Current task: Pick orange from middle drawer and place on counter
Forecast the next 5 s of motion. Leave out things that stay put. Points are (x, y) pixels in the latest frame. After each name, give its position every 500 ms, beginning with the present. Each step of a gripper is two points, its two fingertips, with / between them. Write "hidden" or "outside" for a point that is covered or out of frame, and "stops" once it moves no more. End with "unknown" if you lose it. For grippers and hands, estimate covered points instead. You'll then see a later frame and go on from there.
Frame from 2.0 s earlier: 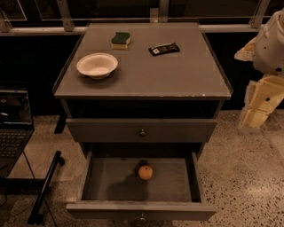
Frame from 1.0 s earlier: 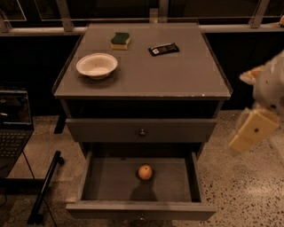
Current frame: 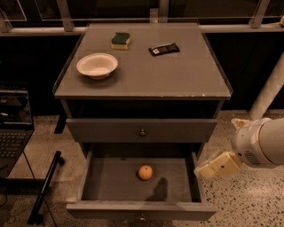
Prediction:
robot gripper: (196, 173)/(232, 121) (189, 180)/(226, 129) (171, 187)/(205, 145) (160, 183)/(191, 146) (159, 187)/(189, 152) (153, 189)/(183, 158) (143, 188)/(173, 161) (140, 191)/(171, 165) (138, 189)/(168, 163) (135, 188)/(165, 161) (133, 187)/(161, 159)

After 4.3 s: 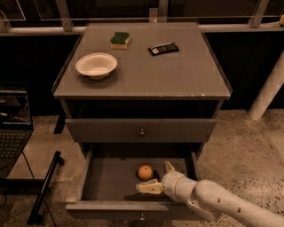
orange: (146, 172) (146, 172) (146, 172) (146, 172) (146, 172) (143, 172) (143, 172) (148, 169) (164, 165) (172, 154) (180, 142)
robot gripper: (136, 188)/(166, 161) (134, 187)/(162, 160) (131, 187)/(158, 158) (130, 187)/(156, 158) (131, 183)/(152, 160) (134, 178)/(147, 163) (135, 176)/(146, 164) (140, 173)/(151, 161) (156, 169)/(165, 156) (164, 159)/(173, 144) (172, 148)/(180, 132)

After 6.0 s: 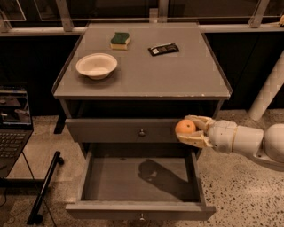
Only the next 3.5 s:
orange: (185, 129) (188, 106) (190, 82) (186, 57) (182, 51) (181, 57) stops
robot gripper: (177, 136)/(185, 117) (177, 115)/(187, 92) (178, 95)/(189, 67) (174, 68)/(186, 42) (170, 59)/(184, 39) (170, 63)/(184, 46) stops

